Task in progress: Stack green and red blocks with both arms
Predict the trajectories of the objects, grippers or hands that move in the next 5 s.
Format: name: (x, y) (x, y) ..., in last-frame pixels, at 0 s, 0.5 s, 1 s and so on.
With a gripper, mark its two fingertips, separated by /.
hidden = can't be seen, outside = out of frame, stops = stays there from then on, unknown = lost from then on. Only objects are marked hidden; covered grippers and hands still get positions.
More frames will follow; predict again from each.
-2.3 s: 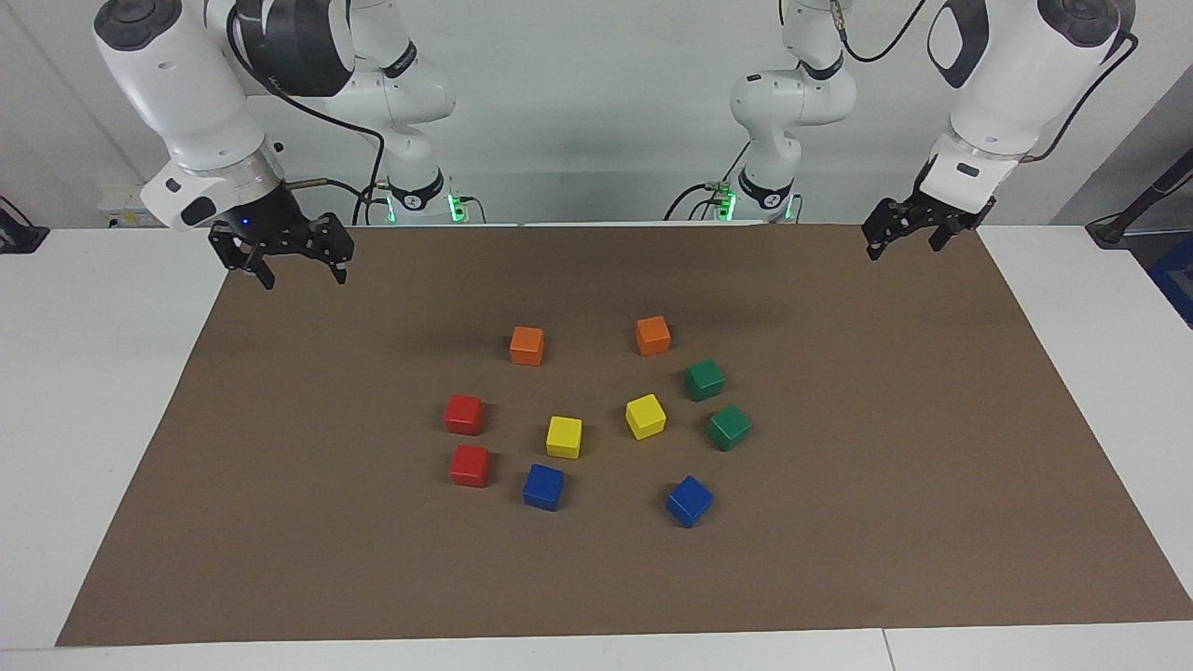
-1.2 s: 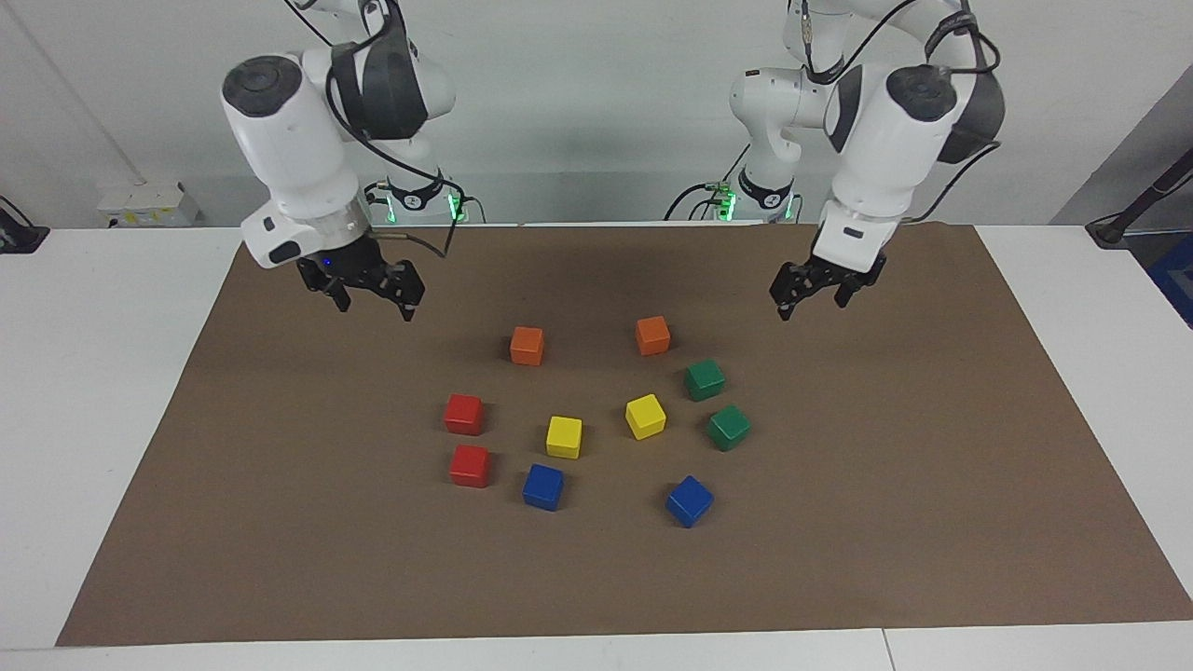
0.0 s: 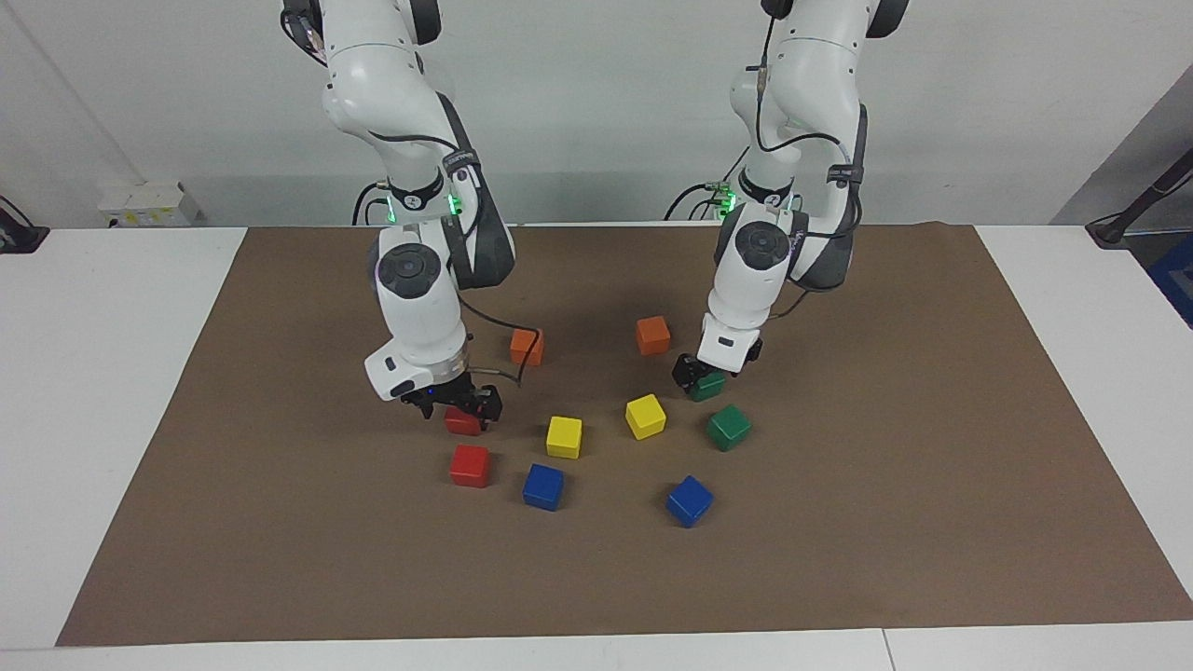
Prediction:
red block: (464, 414) (462, 415) (460, 416) (450, 416) (331, 412) (315, 414) stops
green block: (703, 378) (802, 376) (889, 378) (872, 404) stops
green block: (729, 427) (729, 427) (729, 427) (729, 427) (729, 427) (729, 427) (729, 427) (729, 427) (743, 418) (814, 387) (898, 363)
robot's left gripper: (688, 392)/(729, 375) (714, 375)/(739, 365) (873, 379)/(900, 374) (857, 407)/(884, 404) (858, 407)/(902, 401) (811, 421)/(855, 400) (736, 456)/(772, 425) (712, 454)/(747, 426) (718, 441)/(740, 424) (807, 383)/(834, 371) (887, 369)/(917, 366)
robot's right gripper: (430, 416)/(482, 427) (431, 419)/(483, 425) (435, 418)/(479, 423) (440, 421)/(470, 424) (323, 419)/(355, 419) (301, 420)/(331, 419) (296, 424)/(342, 422) (341, 414)/(401, 416) (420, 454)/(477, 461) (432, 479)/(489, 486) (443, 481)/(494, 487)

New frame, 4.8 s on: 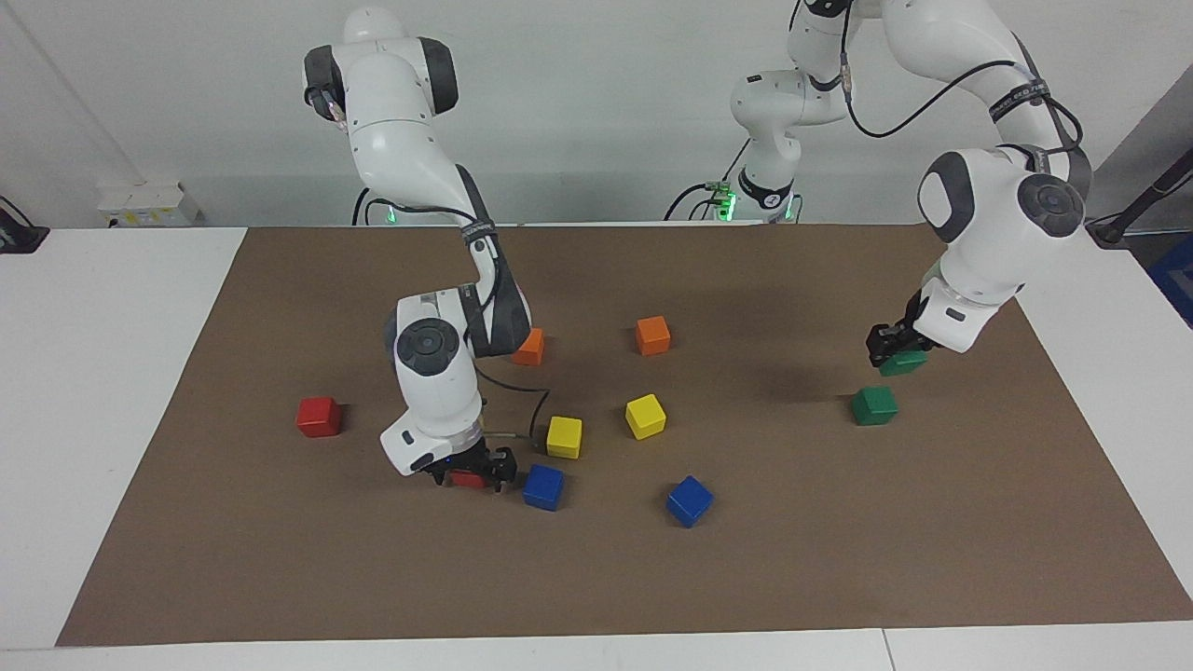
red block: (470, 466) (471, 466) (454, 458) (374, 421) (291, 387) (305, 403) stops
green block: (900, 356) (894, 373) (890, 387) (894, 390) (892, 392) stops
robot's left gripper: (877, 362)/(907, 356) (873, 385)/(902, 383) (874, 395)/(903, 394) (877, 396)/(905, 394) (874, 397)/(903, 394) (870, 399)/(898, 397) (859, 395)/(900, 392) (870, 382)/(919, 378) (897, 319)/(949, 313) (895, 282)/(947, 275) (886, 286)/(939, 280)
robot's right gripper: (440, 482)/(494, 489) (458, 483)/(489, 487) (429, 464)/(461, 468) (294, 395)/(328, 393) (290, 411)/(323, 408) (292, 420)/(325, 418) (295, 422)/(327, 421) (279, 418)/(336, 415) (267, 362)/(332, 354) (275, 287)/(343, 276) (268, 275)/(336, 268)

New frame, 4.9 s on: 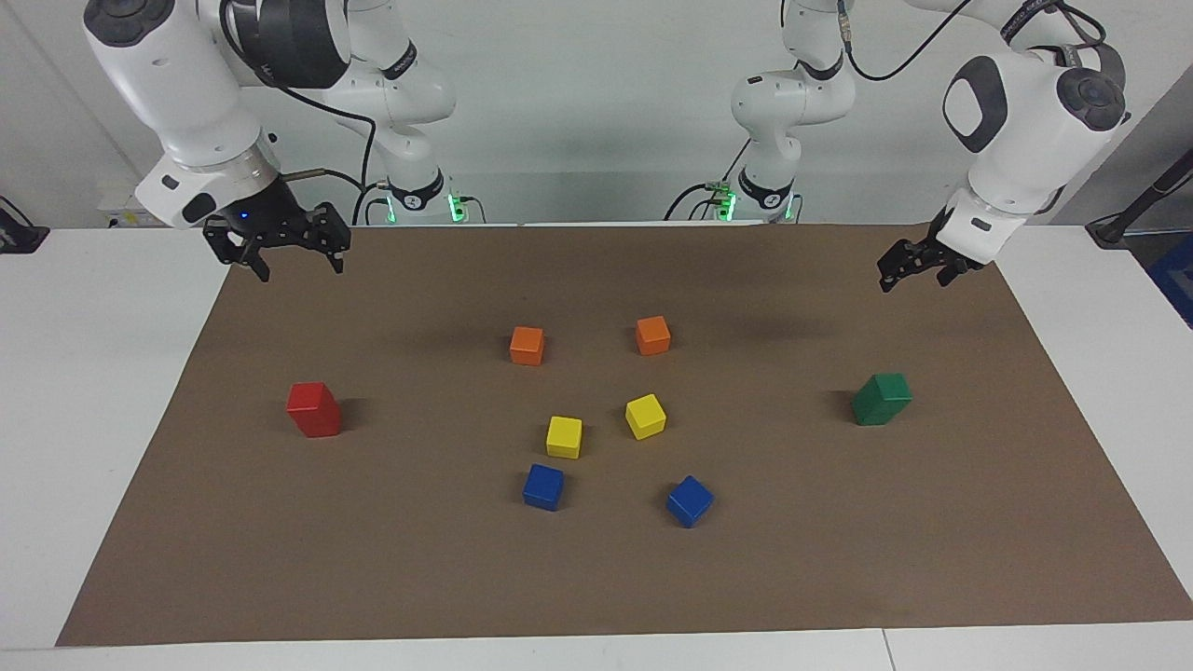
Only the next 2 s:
robot's left gripper: (889, 287)/(942, 280) (883, 273)/(937, 266) (883, 273)/(938, 266) (877, 273)/(932, 267) (890, 250)/(947, 243)

